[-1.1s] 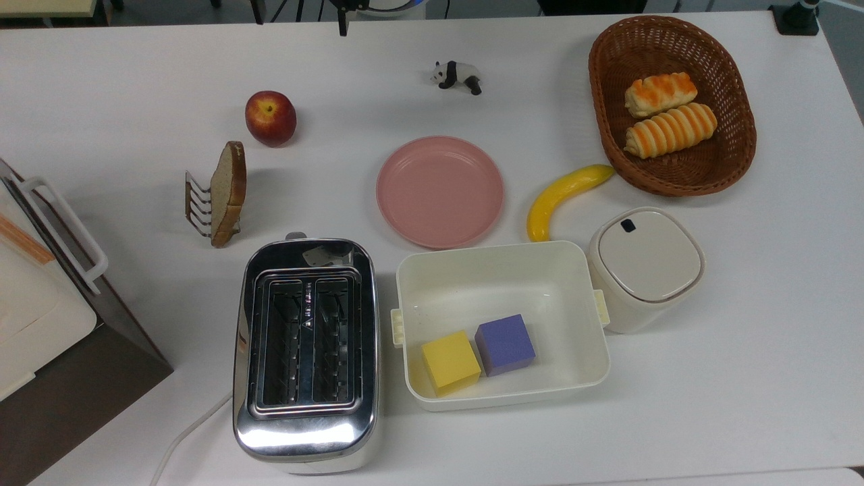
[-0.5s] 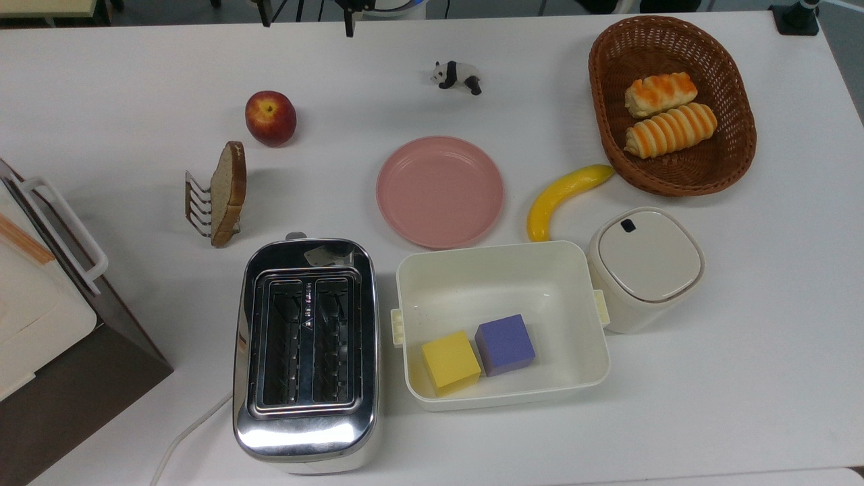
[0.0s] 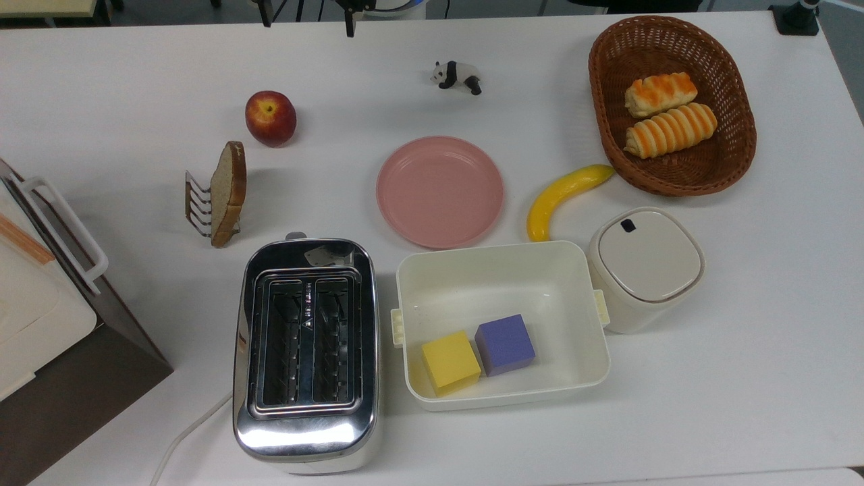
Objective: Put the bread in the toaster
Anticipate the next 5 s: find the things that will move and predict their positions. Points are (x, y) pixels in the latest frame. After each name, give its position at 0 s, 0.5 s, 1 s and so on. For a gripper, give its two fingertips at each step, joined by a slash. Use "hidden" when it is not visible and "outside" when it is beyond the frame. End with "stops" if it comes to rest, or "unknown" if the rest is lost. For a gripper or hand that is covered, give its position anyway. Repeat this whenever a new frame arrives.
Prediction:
slice of bread: (228, 193) (228, 193) (228, 193) (228, 193) (228, 193) (228, 193) (228, 193) (228, 193) (228, 195) (226, 198) (200, 189)
gripper: (272, 21)/(348, 31) (272, 21)/(348, 31) (272, 21)/(348, 31) (274, 23)/(350, 33) (295, 33)/(369, 39) (239, 46)/(315, 54) (194, 117)/(265, 127) (208, 158)/(272, 164) (220, 170)/(245, 172) (237, 173)/(244, 174) (196, 145)/(204, 146)

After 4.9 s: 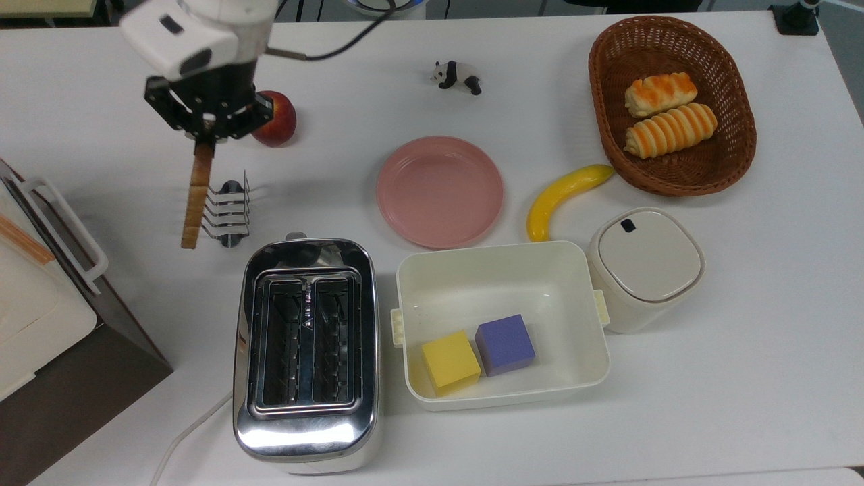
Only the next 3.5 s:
slice of bread: (198, 190) (206, 188) (221, 247) (271, 305) (280, 306) (290, 309) (293, 340) (293, 347)
gripper: (202, 151)/(210, 153) (206, 135)/(215, 137) (221, 201)/(231, 203) (278, 255)/(287, 257) (283, 257)/(291, 259) (287, 248)/(323, 254) (265, 233)/(344, 250) (273, 125)/(348, 147)

